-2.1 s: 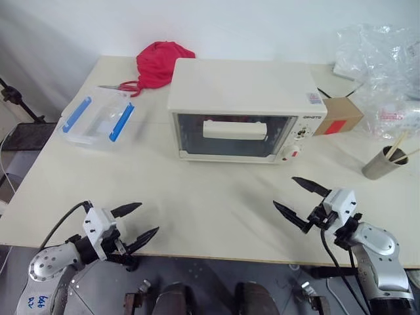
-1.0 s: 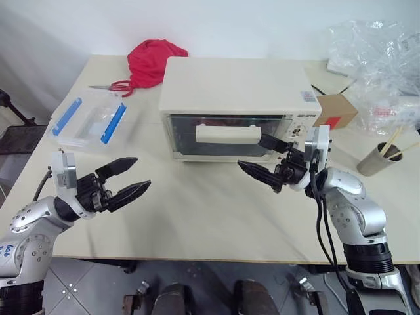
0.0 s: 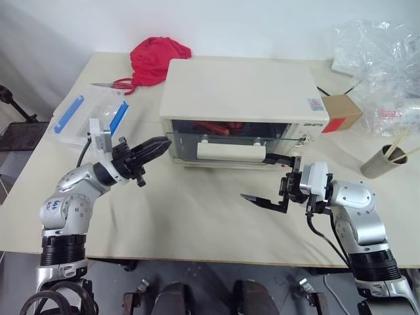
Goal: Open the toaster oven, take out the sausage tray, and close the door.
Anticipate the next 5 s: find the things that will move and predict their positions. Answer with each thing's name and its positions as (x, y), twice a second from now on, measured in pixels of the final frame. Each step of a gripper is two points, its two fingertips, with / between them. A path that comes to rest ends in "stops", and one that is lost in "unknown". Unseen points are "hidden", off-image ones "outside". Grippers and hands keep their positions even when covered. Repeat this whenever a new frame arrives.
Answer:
white toaster oven: (241, 113) (235, 114) (241, 114) (247, 115) (244, 115) (240, 114) (236, 113) (234, 112) (231, 112) (233, 112) (241, 113)
glass oven door with white handle: (231, 150) (224, 153) (229, 156) (234, 164) (229, 184) (223, 193) (221, 193) (219, 192) (218, 193) (218, 193) (224, 194)
metal baking tray: (227, 123) (221, 124) (226, 124) (230, 125) (229, 125) (225, 124) (222, 123) (219, 122) (218, 127) (219, 135) (227, 151)
red sausage: (213, 127) (207, 129) (212, 129) (216, 129) (215, 129) (211, 128) (208, 128) (206, 126) (204, 131) (204, 140) (212, 157)
red sausage: (227, 120) (222, 121) (226, 121) (231, 122) (229, 121) (226, 120) (223, 120) (220, 118) (217, 122) (217, 131) (223, 145)
red sausage: (241, 119) (236, 119) (241, 120) (246, 120) (244, 120) hidden hidden (234, 117) (234, 121) (237, 130) (247, 145)
left gripper: (168, 138)/(172, 142) (151, 137)/(155, 142) (160, 130)/(164, 136) (185, 144)/(186, 148) (190, 169)/(191, 172) (180, 175)/(186, 186) (165, 166)/(179, 188) (157, 164)/(174, 186) (159, 157)/(176, 179) (157, 151)/(174, 172) (152, 160)/(168, 179)
right gripper: (257, 157)/(240, 194) (251, 162)/(237, 200) (257, 165)/(238, 203) (273, 176)/(256, 211) (313, 170)/(293, 200) (291, 145)/(276, 165) (235, 125)/(233, 131) (227, 127)/(226, 130) (223, 134)/(223, 136) (225, 145)/(224, 148) (235, 164)/(235, 167)

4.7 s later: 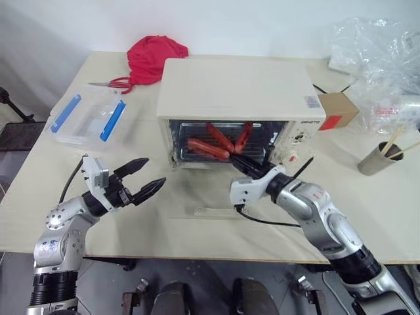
glass oven door with white handle: (221, 192) (226, 195) stops
metal baking tray: (224, 142) (229, 156) (233, 169) (233, 179) (226, 186) (224, 190) (221, 197) (212, 203) (179, 210) (127, 224) (108, 200)
red sausage: (209, 148) (214, 163) (219, 179) (220, 192) (213, 197) (211, 201) (208, 211) (201, 220) (168, 228) (119, 242) (108, 217)
red sausage: (220, 137) (225, 151) (229, 164) (227, 174) (219, 179) (217, 182) (210, 194) (199, 202) (165, 211) (114, 226) (97, 206)
red sausage: (243, 137) (250, 149) (254, 161) (253, 167) (245, 170) (242, 173) (237, 181) (227, 188) (190, 196) (129, 209) (106, 194)
left gripper: (149, 159)/(166, 178) (154, 160)/(170, 179) (159, 164)/(171, 178) (168, 171)/(172, 173) (190, 182)/(187, 184) (192, 186)/(190, 189) (191, 195)/(189, 198) (185, 203)/(183, 206) (153, 215)/(151, 219) (103, 238)/(103, 242) (91, 220)/(93, 223)
right gripper: (230, 155)/(230, 158) (239, 170)/(238, 173) (246, 183)/(246, 187) (247, 192)/(248, 195) (241, 196)/(241, 199) (240, 199)/(240, 202) (241, 195)/(241, 213) (251, 187)/(246, 217) (274, 185)/(266, 207) (287, 203)/(287, 205) (270, 207)/(269, 210)

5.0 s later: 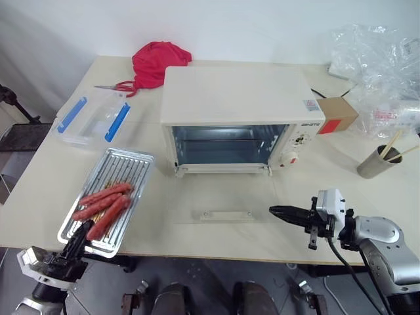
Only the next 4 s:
white toaster oven: (240, 118) (240, 118) (240, 118) (241, 118) (241, 117) (241, 117) (244, 118) (256, 119) (274, 122)
glass oven door with white handle: (226, 197) (225, 194) (225, 192) (227, 169) (230, 147) (230, 147) (233, 147) (244, 148) (259, 149)
metal baking tray: (108, 200) (106, 194) (104, 189) (107, 191) (116, 203) (147, 220) (190, 217) (221, 210) (244, 207)
red sausage: (108, 217) (107, 211) (107, 206) (109, 207) (114, 220) (136, 234) (172, 228) (202, 218) (226, 212)
red sausage: (97, 206) (96, 201) (95, 197) (97, 198) (105, 207) (133, 218) (175, 211) (209, 201) (236, 196)
red sausage: (106, 194) (104, 189) (102, 184) (104, 186) (114, 195) (147, 206) (192, 203) (224, 199) (248, 198)
left gripper: (91, 220)/(93, 223) (90, 215)/(92, 218) (90, 210)/(91, 213) (91, 211)/(93, 214) (97, 220)/(98, 223) (122, 227)/(121, 230) (162, 215)/(160, 218) (194, 202)/(192, 204) (219, 194)/(217, 197)
right gripper: (270, 207)/(269, 210) (270, 205)/(269, 207) (270, 202)/(269, 205) (280, 173)/(279, 176) (284, 164)/(282, 178) (287, 190)/(284, 226) (305, 203)/(297, 243) (318, 216)/(307, 255) (326, 230)/(314, 270)

